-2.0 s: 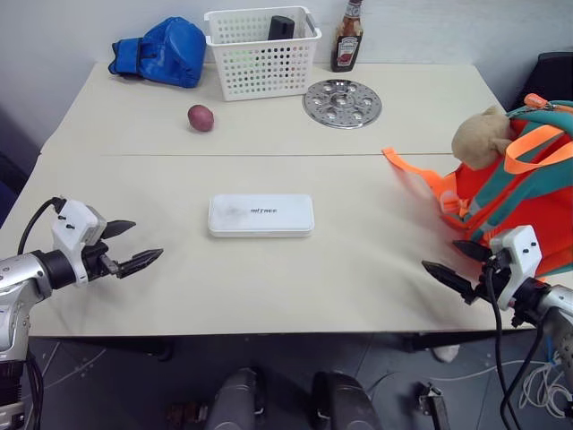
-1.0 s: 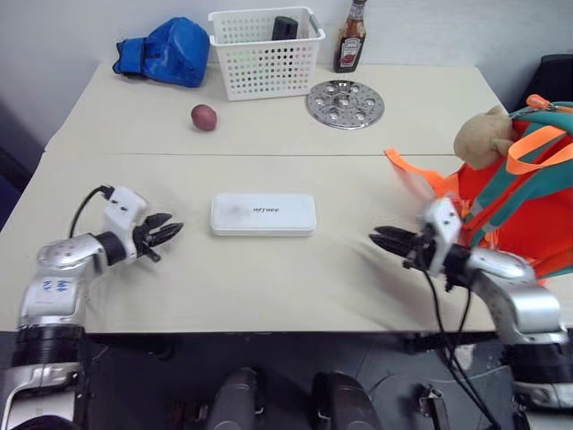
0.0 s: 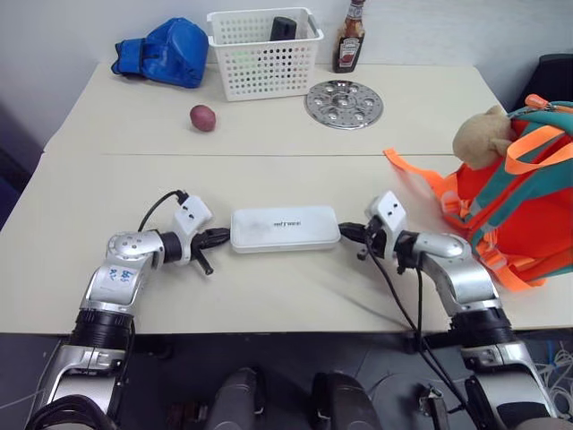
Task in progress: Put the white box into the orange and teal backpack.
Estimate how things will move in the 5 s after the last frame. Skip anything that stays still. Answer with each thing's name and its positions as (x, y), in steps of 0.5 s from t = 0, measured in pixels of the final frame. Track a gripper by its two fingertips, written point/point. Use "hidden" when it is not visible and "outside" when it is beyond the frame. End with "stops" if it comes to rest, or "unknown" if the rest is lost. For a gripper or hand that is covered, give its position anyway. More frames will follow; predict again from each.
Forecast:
white box: (285, 228) (278, 239) (278, 239) (278, 239) (285, 234) (284, 222) (284, 210) (298, 193) (289, 191) (261, 179) (233, 145)
orange and teal backpack: (525, 193) (525, 193) (525, 193) (525, 193) (525, 193) (525, 193) (525, 193) (525, 193) (532, 185) (517, 179) (442, 184)
beige plush zipper charm: (482, 138) (482, 138) (482, 138) (482, 138) (482, 138) (482, 138) (482, 138) (482, 138) (497, 124) (475, 126) (357, 165)
left gripper: (231, 232)/(232, 236) (219, 251)/(221, 254) (202, 246)/(211, 255) (227, 243)/(235, 239) (256, 242)/(264, 239) (252, 235)/(260, 231) (249, 228)/(256, 223) (266, 218)/(274, 212) (261, 215)/(269, 210) (239, 202)/(245, 197) (211, 168)/(218, 164)
right gripper: (338, 225)/(338, 228) (348, 236)/(346, 239) (347, 229)/(346, 233) (336, 230)/(334, 234) (338, 233)/(338, 236) (371, 235)/(367, 242) (403, 236)/(396, 247) (526, 212)/(481, 224) (492, 165)/(466, 168) (466, 162)/(443, 170) (405, 202)/(387, 225)

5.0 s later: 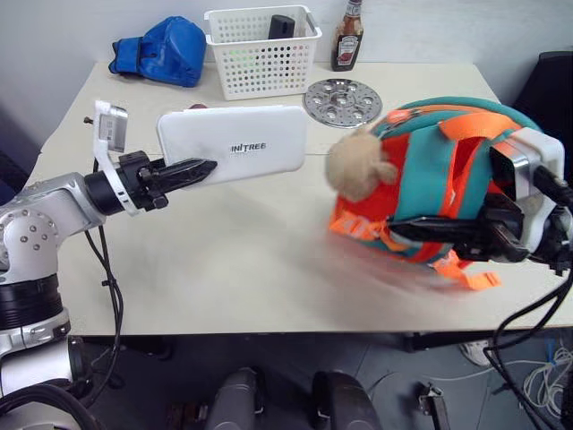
white box: (233, 145) (240, 141) (265, 163) (263, 171) (294, 173) (340, 176) (374, 195) hidden hidden hidden hidden
orange and teal backpack: (442, 184) (413, 201) (410, 206) (406, 204) (407, 203) (403, 204) (399, 203) (389, 200) (386, 194) (383, 195) (383, 199)
beige plush zipper charm: (357, 165) (338, 201) (338, 214) (332, 218) (329, 211) (313, 201) (310, 206) (298, 201) (284, 176) (280, 183) (251, 192)
left gripper: (211, 168)/(218, 164) (209, 164)/(215, 162) (230, 175)/(236, 186) (228, 173)/(232, 192) (262, 168)/(264, 190) (310, 173)/(310, 194) (333, 191)/(333, 217) (305, 183)/(306, 223) (254, 169)/(261, 216) (271, 149)/(286, 191) (249, 170)/(252, 195)
right gripper: (405, 202)/(387, 225) (399, 242)/(385, 263) (394, 249)/(381, 268) (387, 247)/(374, 266) (382, 246)/(368, 266) (372, 250)/(359, 269) (365, 245)/(352, 264) (357, 238)/(344, 256) (353, 232)/(339, 249) (352, 233)/(339, 250) (353, 237)/(340, 254)

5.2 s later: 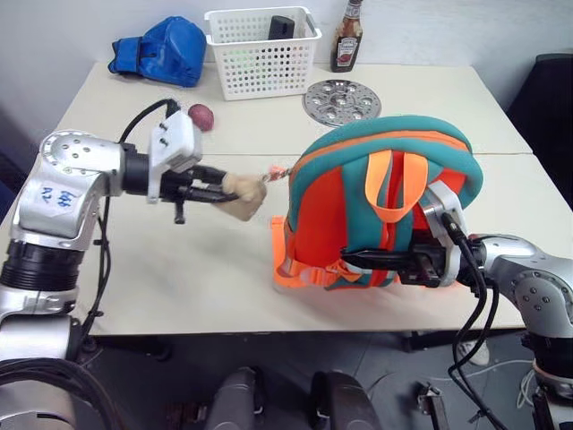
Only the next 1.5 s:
beige plush zipper charm: (240, 196) (254, 241) (267, 240) (266, 241)
left gripper: (240, 179)/(239, 196) (253, 229)/(252, 243) (235, 224)/(240, 247) (191, 217)/(203, 252)
right gripper: (354, 239)/(340, 256) (358, 238)/(343, 257) (420, 232)/(406, 256) (500, 233)/(492, 262)

